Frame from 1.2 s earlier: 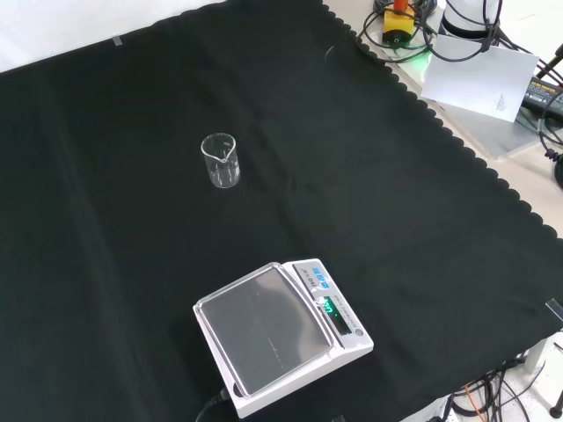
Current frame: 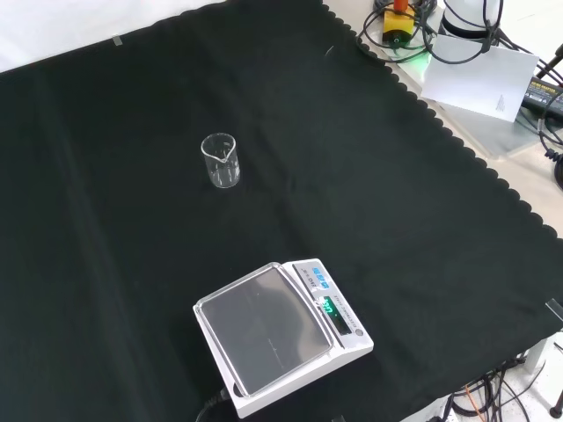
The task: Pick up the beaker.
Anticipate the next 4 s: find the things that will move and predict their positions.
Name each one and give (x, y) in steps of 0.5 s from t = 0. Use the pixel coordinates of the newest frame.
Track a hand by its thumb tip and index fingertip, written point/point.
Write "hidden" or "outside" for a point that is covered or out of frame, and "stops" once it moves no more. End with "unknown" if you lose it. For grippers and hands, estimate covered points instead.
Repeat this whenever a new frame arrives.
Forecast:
white five-fingered robot hand: outside outside (288, 84)/(196, 67) (281, 102)/(192, 86) (271, 130)/(186, 119) (257, 150)/(175, 141) (244, 162)/(166, 154) (244, 166)/(178, 159) (244, 170)/(190, 164)

